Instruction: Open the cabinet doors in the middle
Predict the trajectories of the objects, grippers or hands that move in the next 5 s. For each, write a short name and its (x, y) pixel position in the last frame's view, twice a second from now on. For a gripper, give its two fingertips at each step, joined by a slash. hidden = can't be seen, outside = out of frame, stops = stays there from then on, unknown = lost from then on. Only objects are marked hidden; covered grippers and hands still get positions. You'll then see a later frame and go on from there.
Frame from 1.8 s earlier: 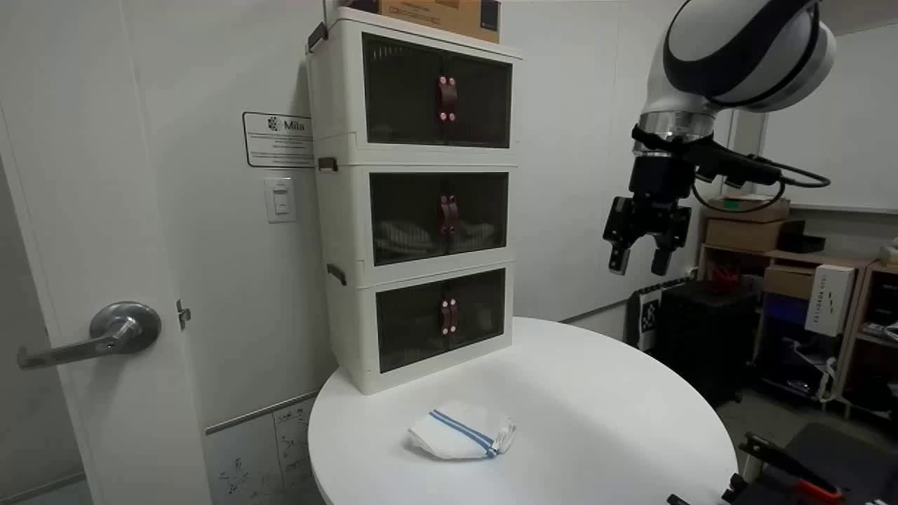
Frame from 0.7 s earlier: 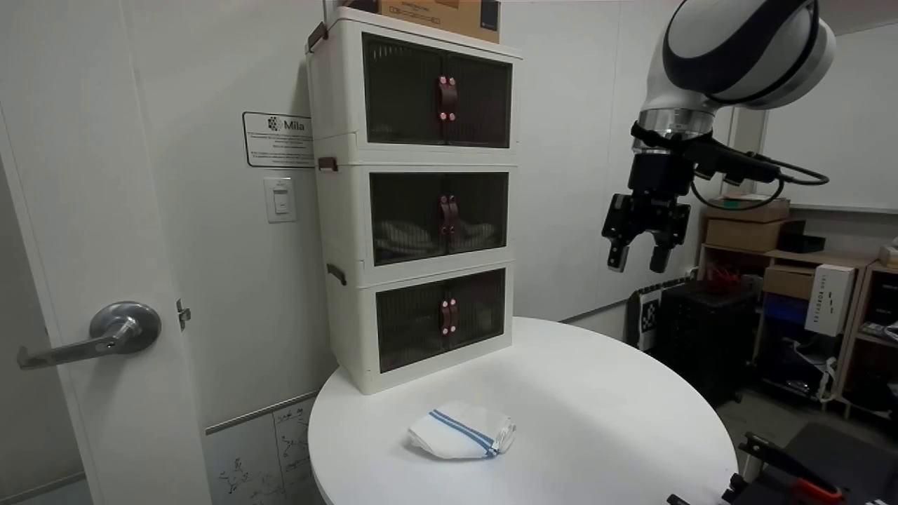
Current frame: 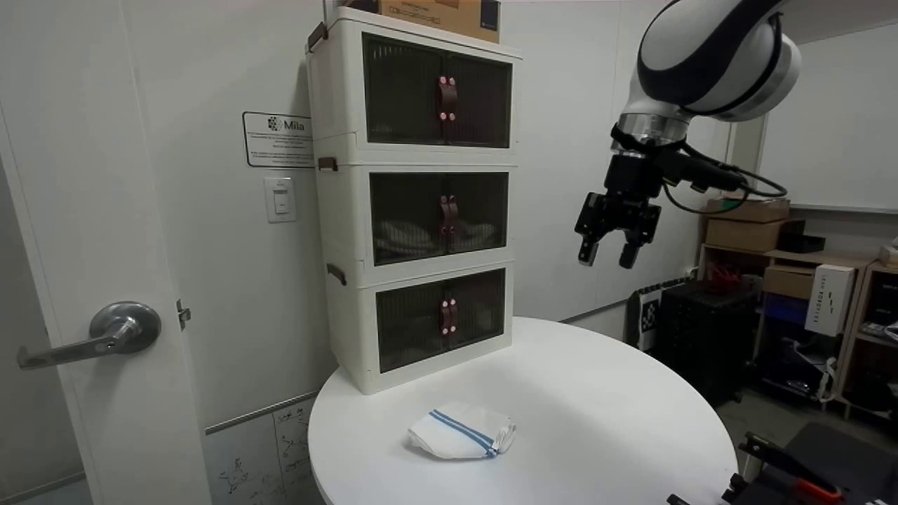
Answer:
gripper: (623, 266)/(586, 266) (565, 251)/(532, 249) (523, 229)/(497, 224) (506, 217)/(487, 209) (489, 221)/(472, 209) (472, 222)/(455, 207) (458, 224)/(443, 212) (458, 221)/(445, 213) (454, 212)/(443, 206) (455, 212)/(451, 210) (456, 214)/(455, 214)

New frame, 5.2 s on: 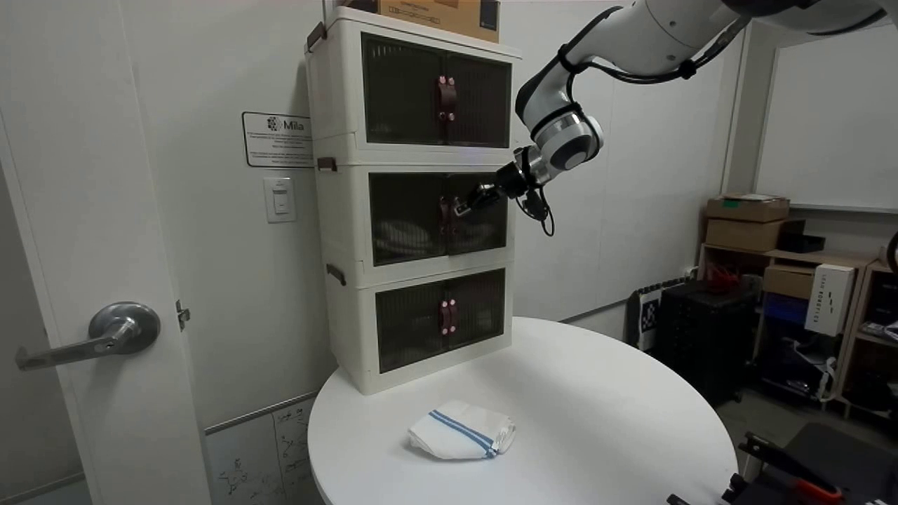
gripper: (458, 216)/(457, 216) (471, 219)/(470, 219) (483, 232)/(478, 229) (498, 240)/(481, 232) (523, 221)/(495, 214) (513, 194)/(481, 185) (497, 170)/(461, 163) (496, 170)/(459, 165) (496, 174)/(458, 171) (508, 175)/(471, 172) (519, 174)/(483, 172)

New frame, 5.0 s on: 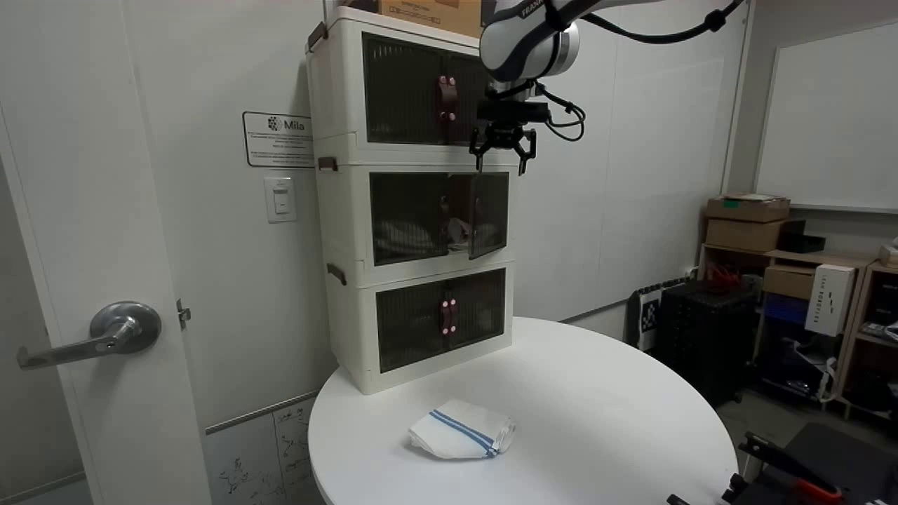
tinted cabinet door with handle: (488, 213) (488, 213) (488, 213) (488, 213) (488, 213) (488, 213) (502, 214) (516, 215) (528, 215) (537, 214) (539, 213)
gripper: (519, 174)/(483, 172) (521, 170)/(484, 168) (499, 144)/(460, 139) (495, 179)/(457, 176) (506, 188)/(468, 186) (508, 187)/(471, 185) (512, 189)/(475, 186) (556, 189)/(519, 187) (578, 182)/(540, 180) (592, 182)/(555, 183) (585, 171)/(550, 174)

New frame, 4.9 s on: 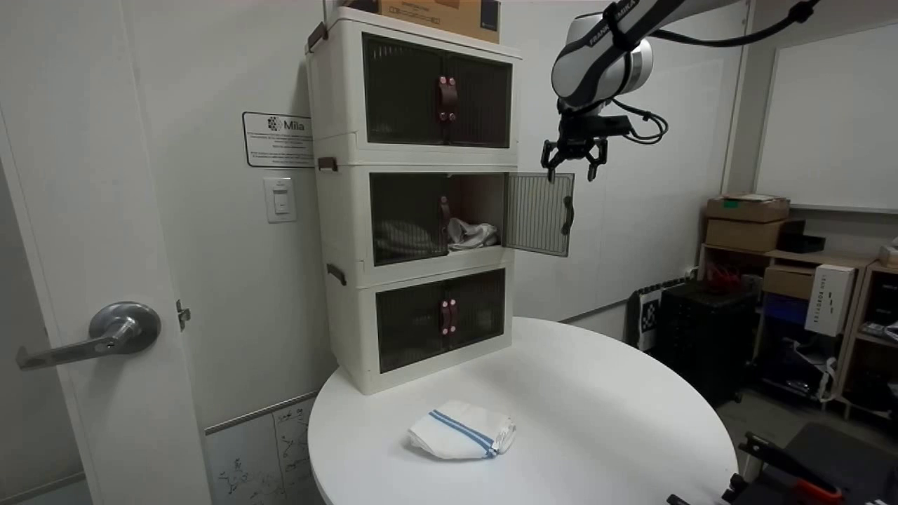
gripper: (589, 179)/(554, 182) (580, 121)/(545, 121) (552, 111)/(515, 114) (506, 178)/(471, 195) (483, 223)/(446, 235) (459, 216)/(422, 222) (470, 202)/(435, 208) (477, 203)/(443, 211) (468, 206)/(446, 211) (452, 211)/(449, 212) (456, 214)/(453, 215)

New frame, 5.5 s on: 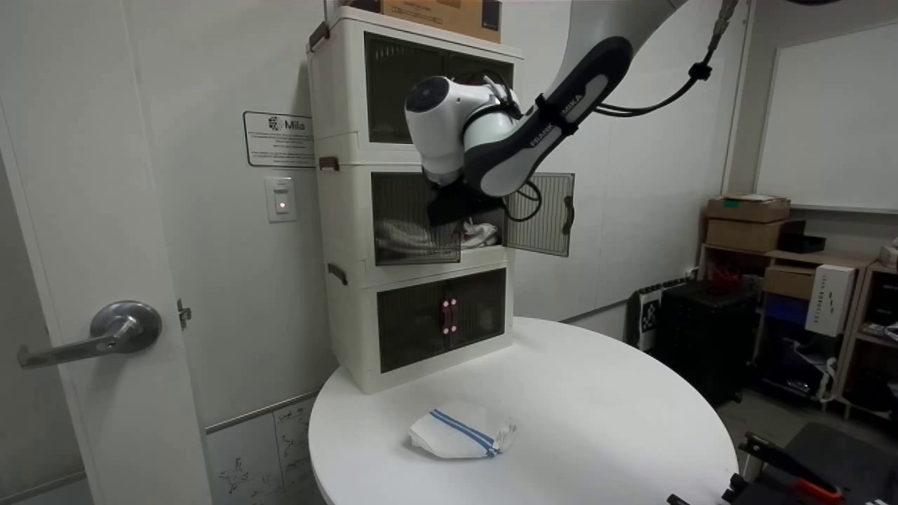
tinted cabinet door with handle: (417, 219) (417, 219) (417, 219) (417, 219) (417, 219) (417, 219) (417, 219) (416, 220) (404, 223) (392, 226) (388, 227)
gripper: (469, 220)/(459, 223) (477, 218)/(446, 223) (463, 210)/(426, 215) (497, 155)/(467, 165) (487, 147)/(465, 159) (468, 172)/(454, 186) (452, 182)/(442, 198) (431, 184)/(419, 198) (423, 173)/(402, 183) (414, 184)/(385, 191) (404, 165)/(371, 168)

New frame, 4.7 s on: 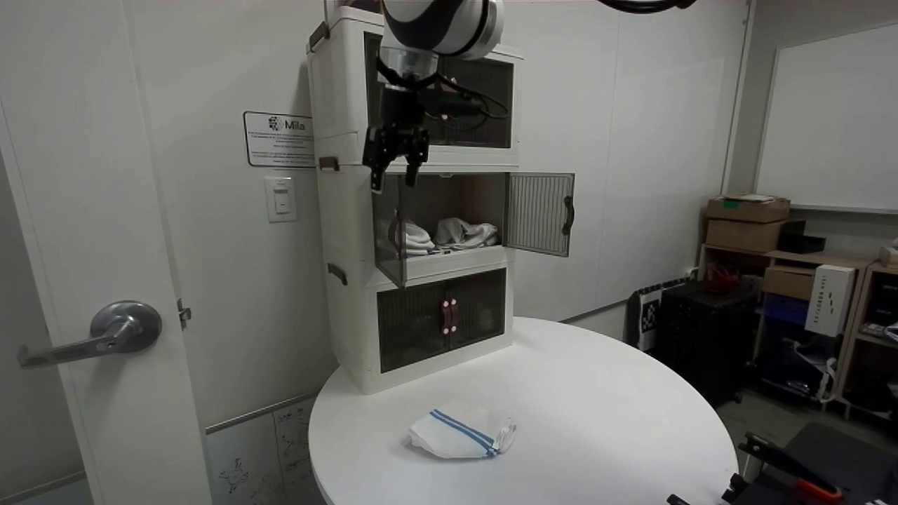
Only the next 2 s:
gripper: (410, 186)/(380, 194) (406, 135)/(371, 132) (477, 92)/(446, 78) (531, 169)/(503, 162) (569, 203)/(541, 205)

